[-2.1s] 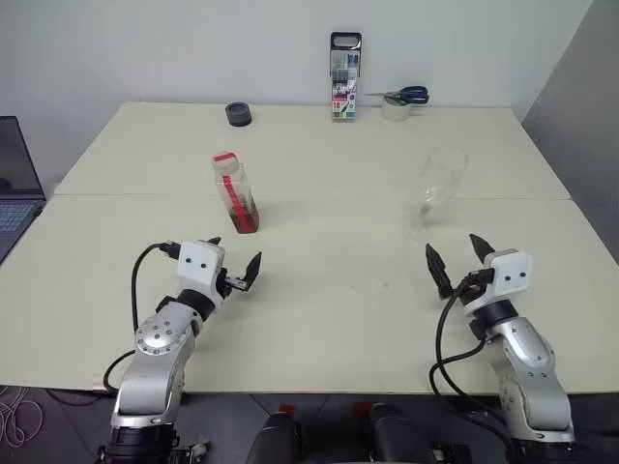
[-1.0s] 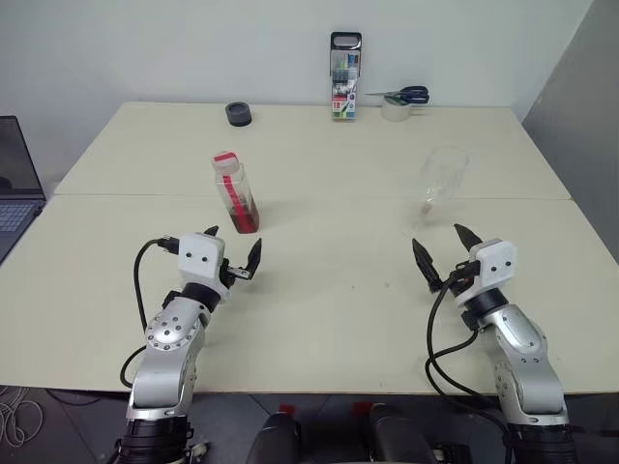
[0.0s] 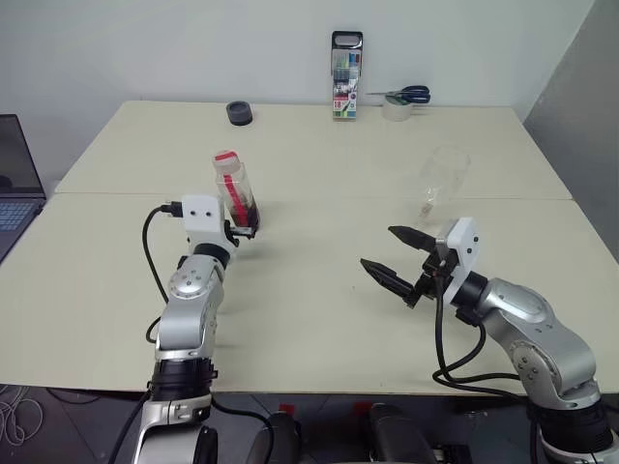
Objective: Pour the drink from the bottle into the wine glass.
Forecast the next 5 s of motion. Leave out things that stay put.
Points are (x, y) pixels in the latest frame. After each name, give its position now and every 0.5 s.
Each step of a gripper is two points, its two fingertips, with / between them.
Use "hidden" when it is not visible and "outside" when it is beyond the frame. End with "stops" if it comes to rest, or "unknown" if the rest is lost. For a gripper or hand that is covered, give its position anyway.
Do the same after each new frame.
clear plastic drink bottle: (236, 194) (236, 194) (236, 194) (237, 194) (241, 194) (291, 215) (339, 234) (339, 238) (340, 240) (341, 239) (343, 234)
white bottle cap with red stripe: (225, 160) (225, 160) (225, 160) (228, 160) (234, 160) (288, 179) (339, 197) (341, 203) (343, 208) (346, 209) (346, 204)
left gripper: (213, 196)/(255, 201) (215, 183)/(258, 189) (214, 174)/(258, 179) (217, 171)/(256, 174) (224, 172)/(253, 174) (290, 193)/(308, 203) (352, 213)/(358, 231) (354, 216)/(360, 236) (355, 219)/(362, 240) (356, 219)/(364, 241) (357, 214)/(365, 235)
right gripper: (360, 259)/(388, 228) (349, 246)/(375, 208) (340, 241)/(362, 199) (342, 238)/(364, 198) (343, 237)/(366, 196) (339, 220)/(368, 182) (332, 204)/(367, 170) (326, 206)/(357, 178) (329, 213)/(344, 192) (347, 219)/(366, 181) (342, 213)/(376, 178)

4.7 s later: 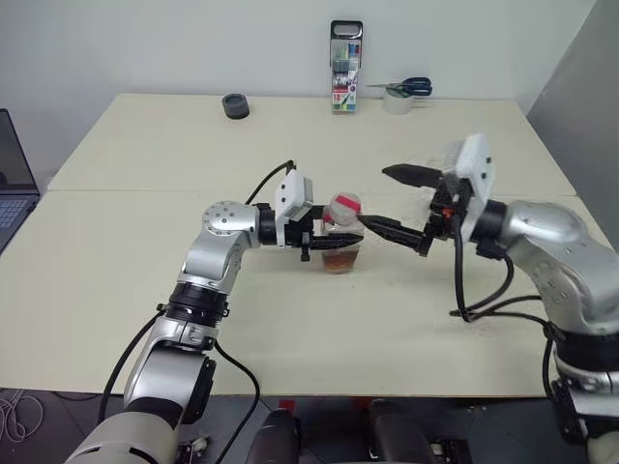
white bottle cap with red stripe: (345, 206) (346, 202) (347, 203) (350, 206) (347, 199) (348, 194) stops
right gripper: (356, 216)/(381, 170) (333, 212)/(373, 183) (328, 207)/(358, 184) (329, 210)/(343, 190) (345, 211)/(365, 172) (331, 205)/(367, 180) (327, 195)/(359, 177) (325, 187)/(347, 173) (333, 201)/(352, 169) (330, 202)/(358, 162) (333, 202)/(367, 165)

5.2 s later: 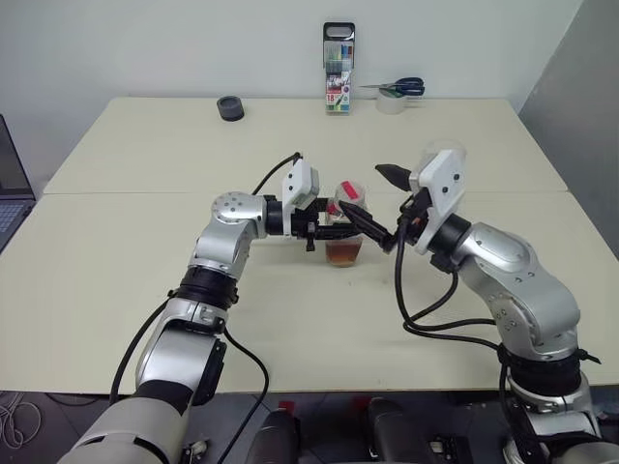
clear plastic drink bottle: (345, 227) (344, 228) (343, 228) (343, 228) (342, 228) (345, 230) (345, 233) (345, 235) (328, 233) (277, 220) (226, 206)
white bottle cap with red stripe: (350, 193) (348, 194) (347, 194) (346, 194) (345, 194) (348, 196) (359, 195) (369, 194) (399, 212) hidden hidden
left gripper: (359, 206)/(367, 227) (358, 206)/(366, 227) (357, 206)/(365, 228) (357, 206)/(365, 228) (356, 207)/(365, 229) (358, 209)/(367, 231) (357, 212)/(366, 234) (357, 216)/(366, 237) (339, 213)/(349, 233) (278, 197)/(296, 212) (217, 182)/(243, 192)
right gripper: (339, 201)/(374, 166) (344, 203)/(381, 168) (349, 205)/(385, 171) (352, 203)/(388, 169) (353, 202)/(389, 168) (334, 215)/(364, 178) (343, 208)/(367, 176) (352, 200)/(371, 175) (377, 216)/(394, 197) (349, 235)/(369, 207) (322, 253)/(344, 217)

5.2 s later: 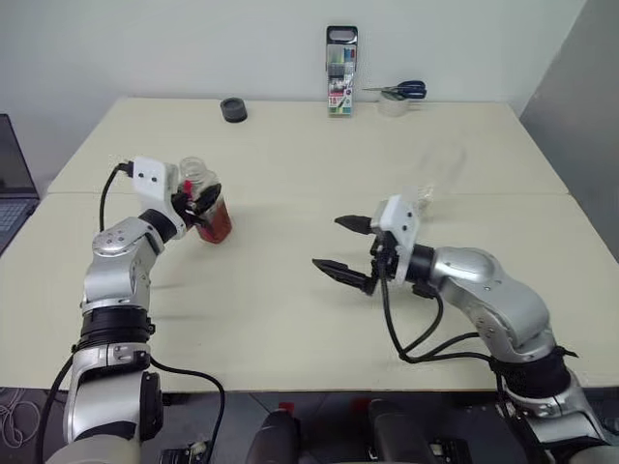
clear plastic drink bottle: (206, 201) (192, 204) (190, 206) (191, 206) (194, 205) (191, 207) (186, 209) (179, 212) stops
clear wine glass: (432, 186) (432, 186) (432, 186) (432, 186) (433, 186) (431, 186) (427, 183) (396, 180) (328, 204) (312, 210) (310, 211)
left gripper: (192, 176)/(221, 184) (176, 180)/(212, 189) (176, 191)/(218, 203) (176, 211)/(219, 222) (195, 240)/(233, 256) (255, 241)/(280, 276) (273, 234)/(292, 275) (257, 236)/(278, 275) (241, 241)/(265, 277) (239, 235)/(265, 270) (240, 229)/(268, 263)
right gripper: (311, 260)/(334, 220) (296, 257)/(319, 218) (296, 261)/(319, 221) (307, 271)/(330, 232) (354, 265)/(384, 239) (405, 223)/(446, 214) (407, 206)/(428, 201) (375, 202)/(390, 198) (314, 224)/(325, 219) (292, 237)/(317, 225) (289, 241)/(321, 223)

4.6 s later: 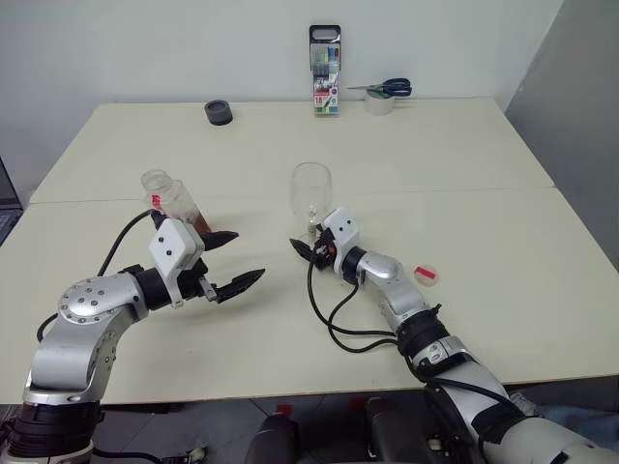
clear plastic drink bottle: (178, 212) (178, 212) (178, 212) (178, 212) (178, 212) (185, 209) (191, 206) stops
left gripper: (239, 234)/(266, 269) (241, 227)/(269, 262) (242, 224)/(271, 258) (242, 218)/(272, 252) (239, 208)/(273, 238) (215, 219)/(255, 240) (186, 235)/(229, 246) (171, 227)/(214, 236) (168, 216)/(210, 225) (170, 210)/(211, 219) (178, 209)/(211, 219)
right gripper: (289, 239)/(318, 225) (289, 242)/(322, 222) (306, 246)/(335, 225) (319, 253)/(345, 230) (326, 264)/(351, 238) (331, 279)/(352, 244) (331, 287)/(350, 247) (324, 287)/(343, 244) (316, 286)/(334, 241) (311, 287)/(328, 239) (311, 286)/(328, 239)

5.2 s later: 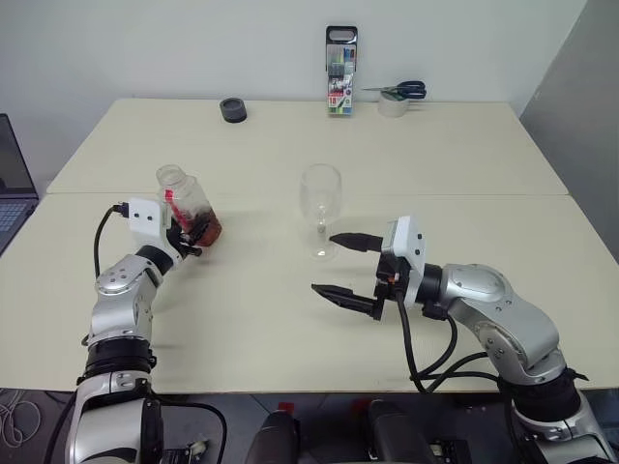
clear plastic drink bottle: (191, 206) (219, 183) (264, 144) (274, 136) (281, 133) (280, 129) (280, 125) (280, 122) stops
left gripper: (180, 208)/(208, 218) (210, 181)/(238, 189) (260, 127)/(272, 152) (273, 117)/(278, 144) (280, 112)/(281, 140) (279, 107)/(278, 135) (279, 102)/(277, 131) (279, 97)/(277, 127) stops
right gripper: (310, 285)/(329, 238) (325, 254)/(350, 212) (333, 226)/(363, 188) (335, 221)/(366, 184) (337, 221)/(368, 185) (339, 226)/(369, 189) (340, 227)/(370, 191) (340, 229)/(371, 192) (339, 233)/(369, 196) stops

